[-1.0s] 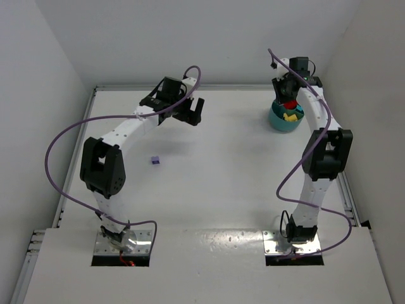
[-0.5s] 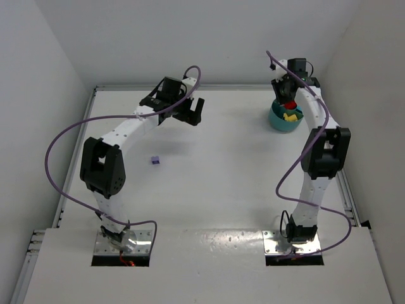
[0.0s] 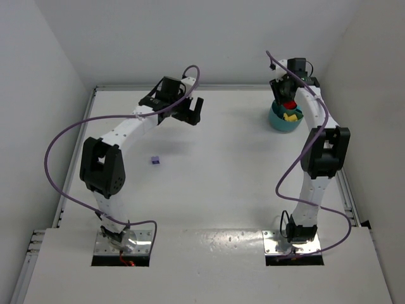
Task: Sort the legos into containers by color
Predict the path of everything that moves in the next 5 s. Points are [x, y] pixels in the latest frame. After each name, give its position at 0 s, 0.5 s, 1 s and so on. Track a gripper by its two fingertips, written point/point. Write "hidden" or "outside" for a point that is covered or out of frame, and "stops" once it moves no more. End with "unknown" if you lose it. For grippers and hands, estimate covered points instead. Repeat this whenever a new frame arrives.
small purple lego brick: [155, 160] [155, 160] hidden [155, 160] [156, 160] [167, 151] [189, 124] [193, 116] [195, 112] [197, 113] [239, 100]
robot's left gripper: [182, 112]/[199, 120] [146, 134]/[162, 143] [146, 164]/[154, 175] [148, 153]/[156, 164] [153, 153]/[158, 161] [169, 145]/[171, 147] [189, 119]/[190, 119] [193, 111]/[194, 110] [193, 111]/[194, 110] [190, 117]/[197, 112] [171, 113]/[187, 108]
robot's right gripper: [277, 102]/[285, 99] [261, 97]/[271, 93] [247, 103]/[256, 97] [244, 106]/[254, 100] [245, 108]/[255, 103] [238, 117]/[246, 115] [213, 111]/[216, 113] [199, 116]/[201, 119] [196, 114]/[197, 116] [198, 116]/[199, 116] [239, 104]/[242, 102]

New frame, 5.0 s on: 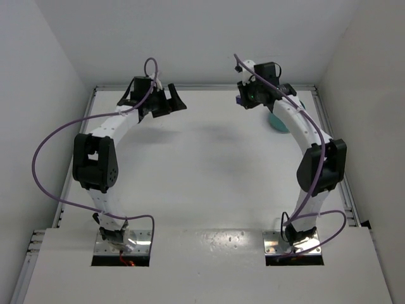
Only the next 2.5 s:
small purple lego brick: [240, 99] hidden hidden [234, 96] [211, 85] [206, 82]
robot's left gripper: [171, 112]/[186, 107] [168, 112]/[184, 107] [169, 112]/[185, 107] [170, 115]/[186, 109] [171, 111]/[187, 108] [184, 108]/[200, 109]
robot's right gripper: [242, 103]/[245, 102] [267, 107]/[270, 105] [275, 109]/[278, 107] [281, 110]/[282, 109] [256, 108]/[269, 101] [248, 107]/[262, 101]

